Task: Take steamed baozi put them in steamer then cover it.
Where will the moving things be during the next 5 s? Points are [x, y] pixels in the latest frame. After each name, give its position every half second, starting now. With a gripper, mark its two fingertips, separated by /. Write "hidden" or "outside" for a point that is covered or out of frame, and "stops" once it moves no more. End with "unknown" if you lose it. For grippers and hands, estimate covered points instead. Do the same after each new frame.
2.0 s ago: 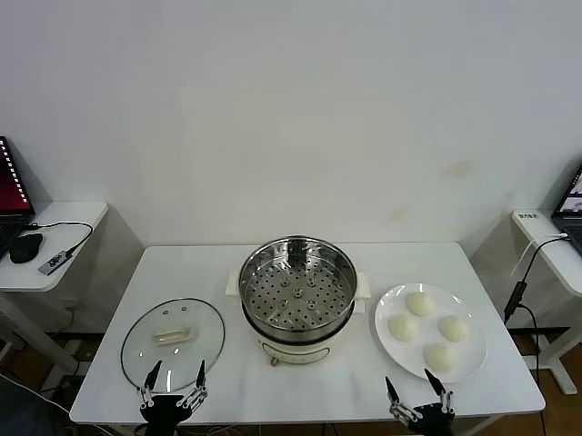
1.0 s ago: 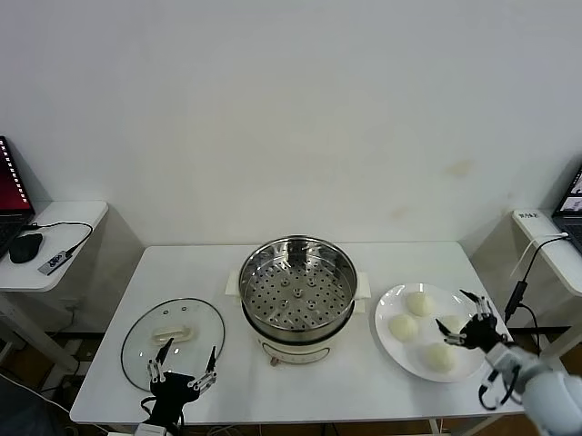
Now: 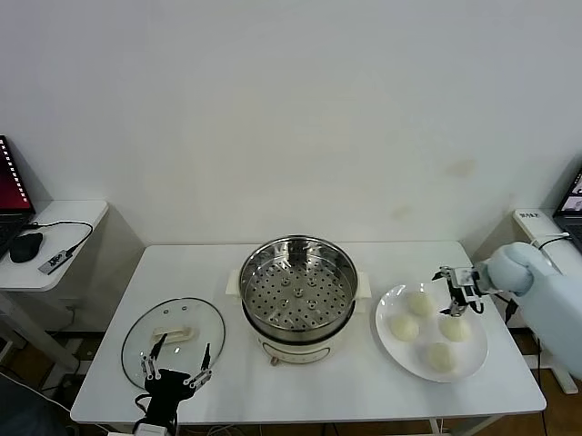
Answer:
white baozi: [419, 303] [419, 303] [419, 303] [421, 297] [423, 292] [406, 245] [333, 229] [298, 252] [291, 260] stops
robot's left gripper: [169, 332]/[210, 342] [167, 332]/[209, 342] [168, 333]/[210, 343] [169, 332]/[211, 343] [170, 332]/[211, 343] [169, 328]/[211, 340] [161, 330]/[203, 340] [158, 331]/[201, 341] [159, 330]/[201, 340] [160, 328]/[204, 338] [159, 322]/[203, 333]
robot's right gripper: [432, 282]/[438, 312] [421, 286]/[428, 315] [421, 293]/[427, 318] [421, 293]/[425, 314] [425, 281]/[429, 300] [402, 233]/[406, 254] [325, 222]/[334, 243] [289, 250]/[304, 266] [282, 256]/[300, 267] [279, 253]/[305, 268] [305, 236]/[330, 261]

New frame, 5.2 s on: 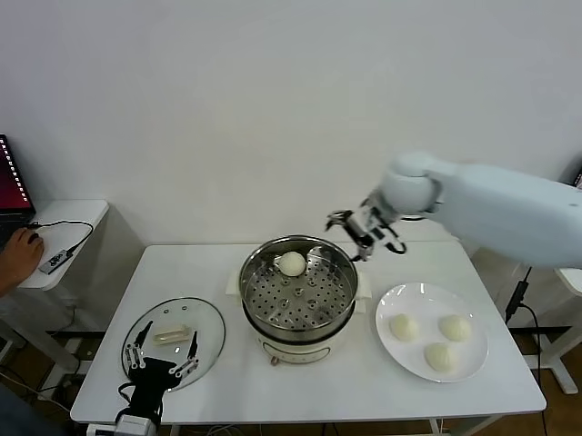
white baozi: [404, 327] [404, 327] [404, 327] [404, 327] [405, 318] [405, 310] [390, 263] [327, 248] [284, 273] [273, 283] [268, 287]
robot's right gripper: [335, 233]/[355, 264] [400, 266]/[412, 301] [410, 303]/[420, 336] [408, 312]/[416, 344] [406, 317]/[411, 340] [407, 308]/[411, 326] [397, 252]/[399, 272] [329, 236]/[331, 258] [284, 269]/[285, 289] [271, 277]/[272, 300] [283, 260]/[289, 293]

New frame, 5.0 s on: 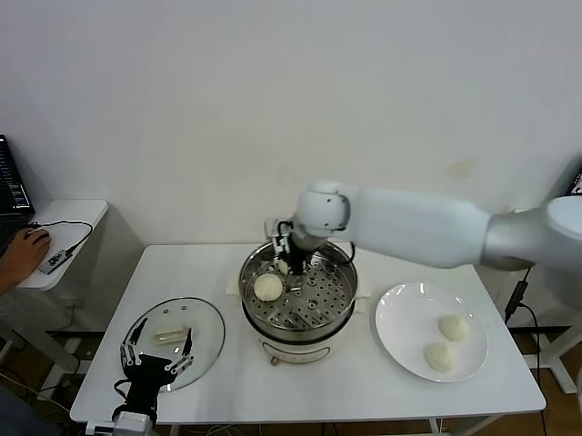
white baozi: [441, 356] [441, 356] [441, 356] [441, 356] [441, 356] [442, 355] [441, 339] [420, 299] [362, 287] [303, 275] [301, 288]
robot's left gripper: [149, 317]/[192, 327] [149, 318]/[192, 329] [153, 324]/[194, 335] [150, 327]/[191, 338] [148, 330]/[190, 340] [149, 329]/[191, 339] [150, 326]/[192, 337] [151, 323]/[193, 334] [144, 324]/[187, 334] [133, 326]/[178, 334] [132, 326]/[177, 334]
robot's right gripper: [283, 260]/[289, 293] [347, 251]/[359, 285] [413, 289]/[425, 324] [433, 325]/[445, 361] [436, 338]/[447, 372] [440, 344]/[447, 370] [441, 334]/[447, 357] [426, 276]/[430, 300] [358, 233]/[365, 257] [298, 267]/[312, 288] [284, 295]/[305, 311]

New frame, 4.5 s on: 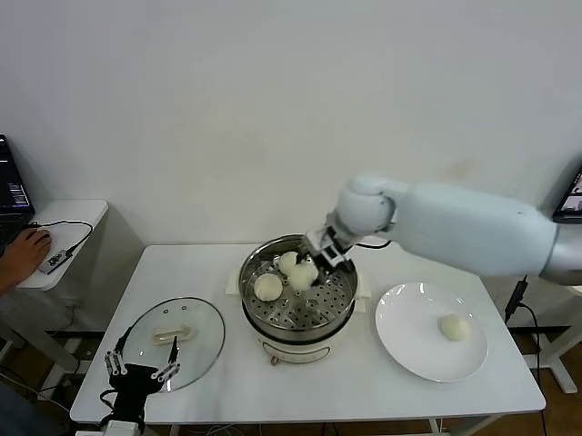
white baozi: [303, 275] [301, 288] [300, 300] [298, 312] stops
white baozi: [455, 328] [455, 328] [455, 328] [455, 328] [455, 328] [455, 328] [455, 328] [455, 328] [450, 309] [446, 291] [441, 272]
robot's right gripper: [298, 267]/[312, 288] [284, 295]/[305, 311] [288, 307]/[311, 319] [288, 285]/[319, 305] [347, 244]/[366, 275] [425, 277]/[434, 312] [462, 308]/[467, 341] [456, 312]/[459, 344] [455, 314]/[457, 338] [459, 308]/[461, 329] [440, 264]/[441, 286]

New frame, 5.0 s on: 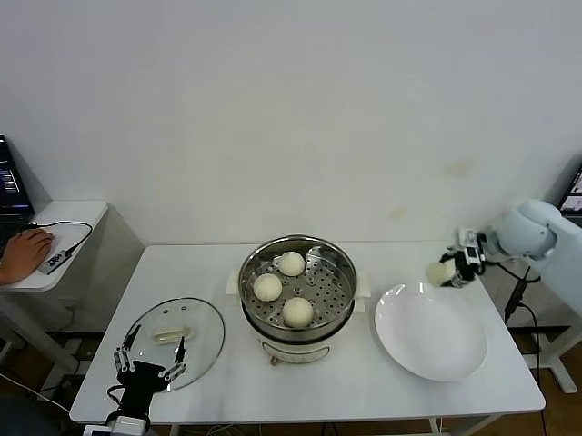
white baozi: [441, 272] [386, 273] [330, 273] [318, 280] stops
robot's left gripper: [143, 323]/[185, 334] [141, 322]/[184, 333] [138, 323]/[181, 333] [138, 321]/[182, 331] [138, 321]/[181, 330] [140, 321]/[183, 330] [143, 322]/[185, 331] [143, 325]/[182, 337] [150, 322]/[172, 345] [161, 317]/[169, 340] [163, 304]/[168, 327]
robot's right gripper: [440, 264]/[441, 286] [369, 233]/[370, 257] [324, 258]/[325, 281] [321, 272]/[323, 295] [322, 266]/[325, 295] [316, 242]/[313, 276] [334, 212]/[312, 241] [395, 221]/[361, 237] [465, 274]/[425, 279] [486, 304]/[444, 305] [487, 317]/[444, 317]

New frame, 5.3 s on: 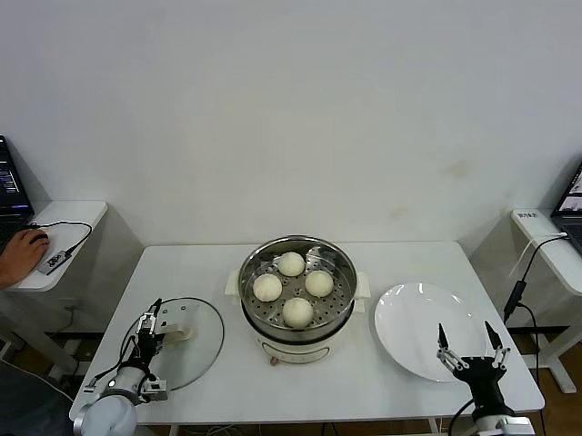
glass lid with cream handle: [173, 345] [171, 342] [165, 339] [145, 322] [166, 294] [219, 284] [267, 279] [289, 277] [294, 281] [297, 283] [297, 284]
robot's left gripper: [162, 298]/[168, 320] [164, 302]/[168, 316] [162, 305]/[163, 307] [142, 287]/[143, 289] [155, 255]/[157, 257] [215, 244]/[216, 247] [264, 238]/[265, 241] [286, 235]/[287, 238] [292, 241]/[292, 244] [294, 246]/[294, 248] [294, 244]/[295, 252]
robot's right gripper: [485, 321]/[442, 321] [480, 323]/[438, 324] [476, 322]/[434, 324] [475, 321]/[432, 324] [469, 322]/[427, 326] [459, 321]/[418, 327] [454, 325]/[414, 332] [452, 326]/[412, 334] [450, 327]/[411, 335] stops

